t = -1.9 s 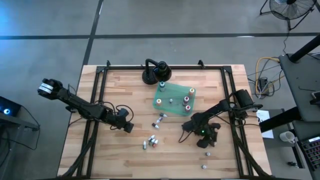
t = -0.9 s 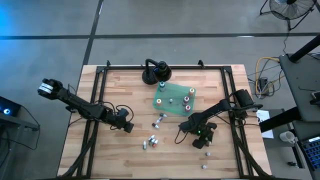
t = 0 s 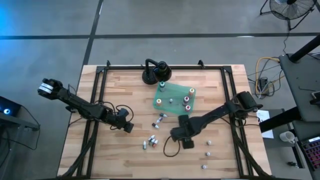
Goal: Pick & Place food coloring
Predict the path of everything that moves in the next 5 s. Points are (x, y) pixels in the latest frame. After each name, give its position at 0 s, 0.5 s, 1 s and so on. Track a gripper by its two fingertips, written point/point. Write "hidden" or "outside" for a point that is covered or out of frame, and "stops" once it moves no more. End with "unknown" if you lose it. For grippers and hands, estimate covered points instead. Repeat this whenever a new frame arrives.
robot's left gripper: (130, 127)/(132, 128) (130, 127)/(132, 128) (130, 127)/(132, 128) (130, 127)/(132, 128) (130, 127)/(132, 128) (130, 127)/(132, 128) (130, 127)/(132, 128) (130, 127)/(132, 128) (130, 127)/(132, 128) (137, 119)/(140, 120) (140, 132)/(140, 136)
robot's right gripper: (183, 137)/(181, 130) (165, 132)/(163, 125) (154, 125)/(154, 117) (157, 125)/(158, 117) (170, 126)/(172, 118) (175, 135)/(178, 128) (185, 146)/(186, 139) (185, 147)/(185, 139) (184, 148)/(184, 139) (183, 148)/(182, 140) (183, 150)/(182, 142)

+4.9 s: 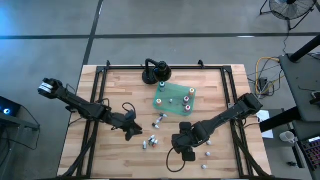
green food coloring bottle: (145, 145) (145, 145) (145, 145) (145, 145) hidden hidden hidden hidden (99, 133) (103, 134) (109, 132)
robot's left gripper: (142, 130)/(143, 133) (140, 137)/(137, 141) (144, 142)/(140, 144) (145, 142)/(141, 144) (146, 145)/(144, 146) (145, 144)/(143, 146) (127, 132)/(126, 133) (108, 126)/(108, 127) (99, 133)/(99, 134) (103, 134)/(104, 135) (106, 133)/(107, 136)
robot's right gripper: (182, 149)/(182, 141) (187, 156)/(186, 147) (191, 162)/(191, 154) (191, 161)/(191, 153) (190, 160)/(190, 152) (189, 160)/(189, 151) (189, 160)/(189, 151) (187, 157)/(188, 149) (187, 157)/(187, 148) (186, 157)/(187, 148) (185, 155)/(186, 147)

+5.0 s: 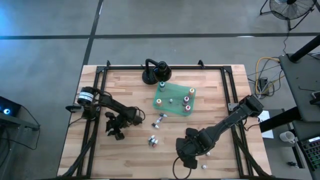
robot's left gripper: (106, 133)/(107, 136) (116, 127)/(116, 130) (139, 122)/(138, 125) (154, 128)/(152, 131) (159, 128)/(158, 132) (159, 124)/(157, 127) (157, 125)/(156, 127) (157, 125)/(157, 126) (153, 123)/(153, 125) (147, 123)/(147, 125) (146, 122)/(146, 123)
robot's right gripper: (185, 155)/(186, 147) (185, 154)/(185, 146) (181, 147)/(181, 139) (180, 145)/(180, 136) (180, 144)/(180, 136) (180, 143)/(180, 135) (179, 139)/(179, 132) stops

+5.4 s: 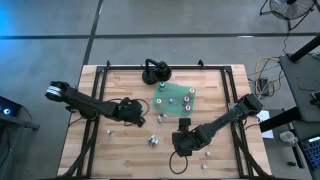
robot's left gripper: (142, 109)/(143, 110) (134, 103)/(135, 104) (128, 99)/(129, 100) (128, 99)/(129, 100) (130, 101)/(132, 102) (126, 100)/(128, 101) (133, 107)/(135, 109) (138, 109)/(139, 111) (131, 109)/(132, 111) (133, 100)/(134, 102) (132, 98)/(134, 100)
robot's right gripper: (178, 139)/(178, 131) (178, 139)/(178, 131) (177, 136)/(177, 129) (175, 130)/(175, 122) (175, 130)/(175, 122) (176, 125)/(176, 118) (175, 120)/(175, 113) (162, 122)/(164, 115) (163, 127)/(168, 123) (161, 124)/(166, 121) (165, 126)/(169, 121)

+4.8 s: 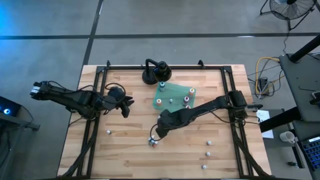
robot's right gripper: (162, 128)/(167, 124) (165, 121)/(169, 116) (165, 120)/(168, 114) (161, 123)/(163, 117) (159, 128)/(161, 122) (160, 127)/(162, 121) (163, 127)/(163, 121) (163, 127)/(160, 121) (161, 127)/(160, 120) (160, 123)/(161, 116) (162, 121)/(163, 115)

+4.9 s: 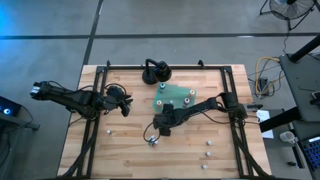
robot's right gripper: (162, 122)/(163, 116) (162, 120)/(164, 113) (161, 119)/(163, 113) (159, 126)/(161, 119) (159, 124)/(159, 118) (159, 120)/(160, 113) (160, 125)/(161, 119) (165, 119)/(168, 113) (163, 127)/(168, 122) stops

